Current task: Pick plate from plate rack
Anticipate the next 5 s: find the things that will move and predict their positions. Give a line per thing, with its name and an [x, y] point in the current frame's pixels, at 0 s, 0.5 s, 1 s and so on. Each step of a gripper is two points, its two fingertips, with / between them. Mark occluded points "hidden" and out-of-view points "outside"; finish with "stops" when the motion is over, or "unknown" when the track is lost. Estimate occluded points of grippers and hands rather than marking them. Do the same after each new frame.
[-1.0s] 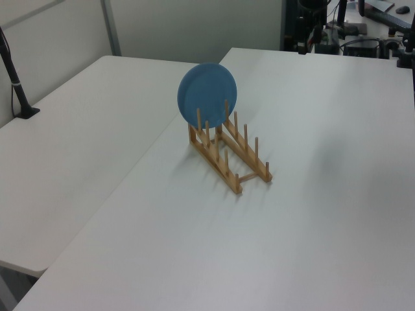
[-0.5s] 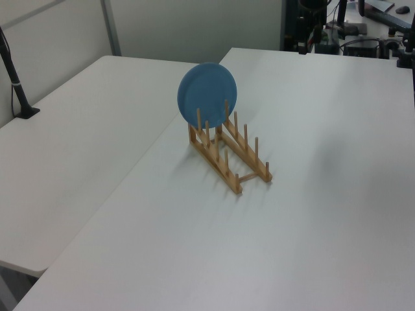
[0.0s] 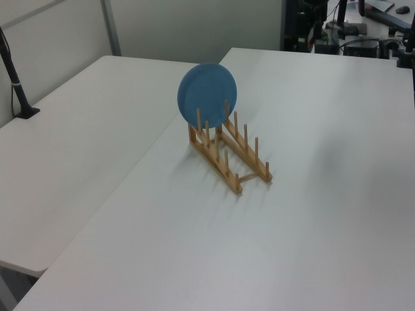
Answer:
blue plate: [207, 95] [207, 95] [207, 95] [207, 95] [207, 95] [207, 95] [207, 95] [207, 95] [207, 95] [200, 93] [195, 90]
gripper: [316, 40]/[303, 50] [316, 39]/[303, 50] [316, 39]/[303, 50] [315, 41]/[303, 52] [288, 29]/[277, 39] [244, 31]/[235, 45] [225, 51]/[213, 70] [218, 56]/[210, 71] [218, 60]/[210, 74] [214, 64]/[211, 70] [213, 66]/[212, 67]

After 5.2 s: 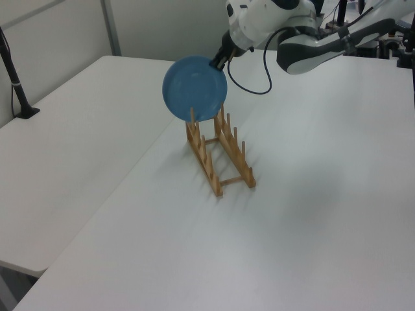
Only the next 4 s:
blue plate: [195, 89] [191, 59] [204, 37] [234, 39] [275, 84] [276, 120] [275, 127] stops
gripper: [213, 64]/[212, 66] [211, 42]/[210, 44] [224, 8]/[223, 8] [259, 30]/[258, 30] [292, 69]/[291, 69] [287, 108]/[286, 108] [290, 114]/[287, 116] [297, 101]/[288, 107] [304, 61]/[293, 70]

